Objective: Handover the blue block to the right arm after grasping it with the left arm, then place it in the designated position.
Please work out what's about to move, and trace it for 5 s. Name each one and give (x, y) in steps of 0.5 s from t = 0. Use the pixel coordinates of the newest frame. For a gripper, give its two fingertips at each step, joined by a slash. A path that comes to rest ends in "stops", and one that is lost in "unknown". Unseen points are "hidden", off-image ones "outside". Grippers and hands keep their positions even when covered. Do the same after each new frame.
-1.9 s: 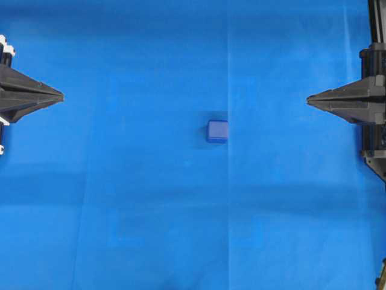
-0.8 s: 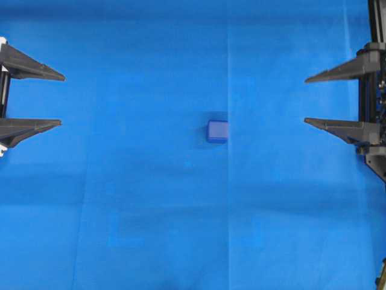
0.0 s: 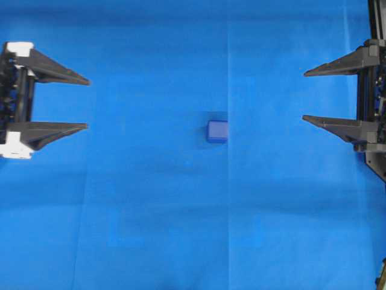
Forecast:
robot's left gripper: (91, 78)/(85, 131) (163, 73)/(162, 126) (236, 73)/(238, 125) (242, 71)/(246, 121) (240, 93)/(241, 140) (237, 96)/(237, 143) (237, 96)/(237, 143) (237, 96)/(237, 143) (236, 100)/(236, 145) (232, 108)/(232, 151) (226, 121)/(226, 159)
robot's right gripper: (310, 124)/(308, 69) (310, 124)/(308, 69) (308, 125)/(306, 70) (308, 125)/(306, 70) (307, 125)/(305, 71) (307, 125)/(305, 71) (307, 125)/(305, 71) (307, 125)/(305, 71) (305, 126)/(303, 72) (304, 127)/(302, 72) (302, 127)/(300, 73)

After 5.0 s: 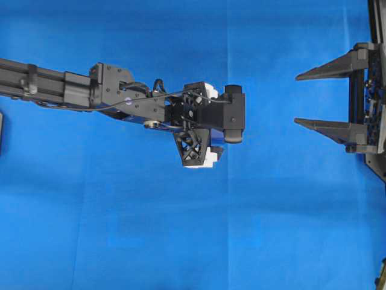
blue block: (217, 131) (217, 131) (217, 132) (216, 132) (216, 126) (221, 115) (228, 106) (228, 105) (228, 105) (223, 105) (211, 105)
robot's left gripper: (226, 121)/(226, 159) (222, 120)/(223, 157) (222, 129)/(223, 150) (222, 129)/(222, 150) (220, 122)/(220, 144) (229, 106)/(229, 132) (236, 101)/(235, 127) (235, 99)/(235, 126) (235, 99)/(235, 126) (236, 99)/(236, 126) (222, 99)/(221, 128)

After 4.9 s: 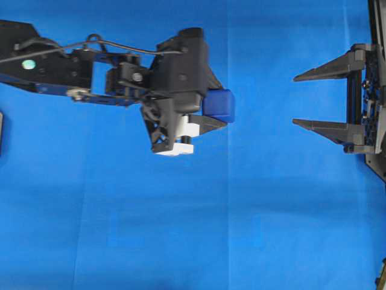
blue block: (218, 106) (186, 102) (170, 102) stops
robot's left gripper: (227, 99)/(226, 128) (194, 93)/(193, 123) (176, 92)/(175, 122) stops
robot's right gripper: (299, 128)/(298, 75) (299, 128)/(298, 75) (299, 128)/(298, 75) (299, 131)/(297, 76) (297, 132)/(300, 82) (295, 131)/(301, 99) (293, 133)/(297, 101) (293, 134)/(299, 103) (293, 135)/(299, 104) (263, 135)/(263, 107) (197, 132)/(186, 109)

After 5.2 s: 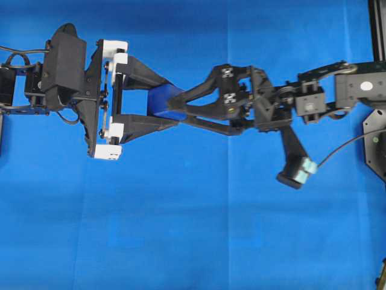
blue block: (167, 102) (167, 102) (167, 100) (167, 98) (167, 96) (170, 94) (202, 93) (227, 89) (237, 89) (240, 94) (244, 91)
robot's left gripper: (176, 92)/(175, 122) (175, 93)/(174, 122) (175, 92)/(174, 122) (175, 92)/(174, 122) (175, 84)/(174, 130) (176, 78)/(174, 132) (165, 78)/(163, 132) (159, 78)/(156, 131) stops
robot's right gripper: (181, 131)/(168, 111) (165, 130)/(149, 111) (163, 117)/(153, 107) (163, 112)/(153, 102) (164, 111)/(154, 100) (165, 109)/(155, 98) (200, 110)/(192, 99) (229, 105)/(223, 91) (229, 107)/(224, 91) (231, 111)/(228, 83) (233, 109)/(232, 82)

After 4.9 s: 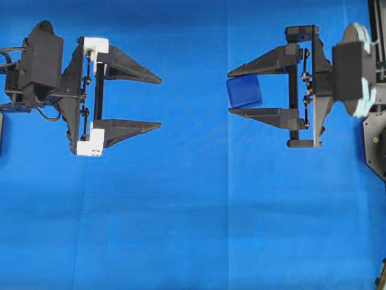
blue block: (244, 91) (244, 91) (244, 91) (245, 91) (249, 95) (259, 104) (262, 106) (262, 105) (248, 119) (229, 126) (213, 130)
robot's right gripper: (233, 109)/(232, 81) (232, 109)/(232, 83) (232, 109)/(232, 83) (232, 109)/(232, 83) (234, 112)/(235, 88) (246, 121)/(249, 99) (247, 120)/(250, 98) (248, 120)/(251, 98) (234, 138)/(236, 117) (216, 140)/(218, 122) (203, 146)/(204, 130)

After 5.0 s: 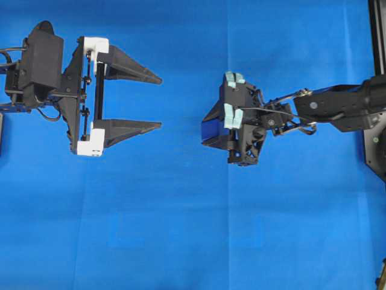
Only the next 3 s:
blue block: (213, 130) (206, 134) (207, 134) (213, 134) (217, 134) stops
robot's right gripper: (204, 146)/(205, 130) (197, 150)/(198, 134) (195, 156)/(198, 126) (194, 152)/(197, 123) (208, 135)/(214, 101) (240, 118)/(246, 79) (247, 117)/(252, 77)

